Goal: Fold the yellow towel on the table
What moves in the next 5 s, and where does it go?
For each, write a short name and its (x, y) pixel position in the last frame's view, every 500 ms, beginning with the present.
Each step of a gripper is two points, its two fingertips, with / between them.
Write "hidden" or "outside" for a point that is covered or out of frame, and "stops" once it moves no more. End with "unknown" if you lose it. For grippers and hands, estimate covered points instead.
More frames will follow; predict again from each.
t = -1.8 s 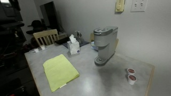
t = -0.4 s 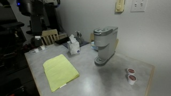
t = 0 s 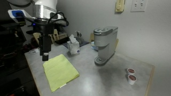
gripper: (46, 60)/(43, 55) (49, 72)/(45, 66) (52, 78)/(48, 70) (56, 76)/(52, 69) (70, 80)/(65, 73) (72, 85)/(68, 77) (72, 84)/(66, 76) (74, 84)/(66, 77) (74, 84)/(66, 76) (72, 82)/(65, 74) (72, 81)/(66, 74)

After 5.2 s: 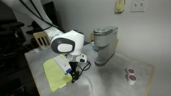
yellow towel: (60, 72) (60, 72) (60, 72) (60, 72) (60, 72) (60, 72) (59, 71) (58, 70) (58, 68) (58, 66) (58, 65)
gripper: (73, 82)/(66, 74) (73, 83)/(67, 76) (72, 81)/(70, 79) (72, 80)/(70, 78) (71, 79)/(70, 78) (70, 78)/(70, 78) (70, 76)/(70, 76) (69, 70)/(69, 70) (67, 65)/(67, 65) (65, 61)/(65, 61) (65, 58)/(64, 58)

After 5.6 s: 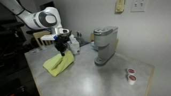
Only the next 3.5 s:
yellow towel: (59, 63) (58, 64) (57, 63) (57, 61) (56, 59) (55, 58) (54, 59) (54, 61)
gripper: (63, 55)/(63, 55) (58, 56)/(58, 56) (56, 55)/(55, 54) (55, 52)/(55, 52) (54, 49)/(54, 49) (52, 48)/(52, 48) (51, 50)/(50, 50) (52, 57)/(49, 57)

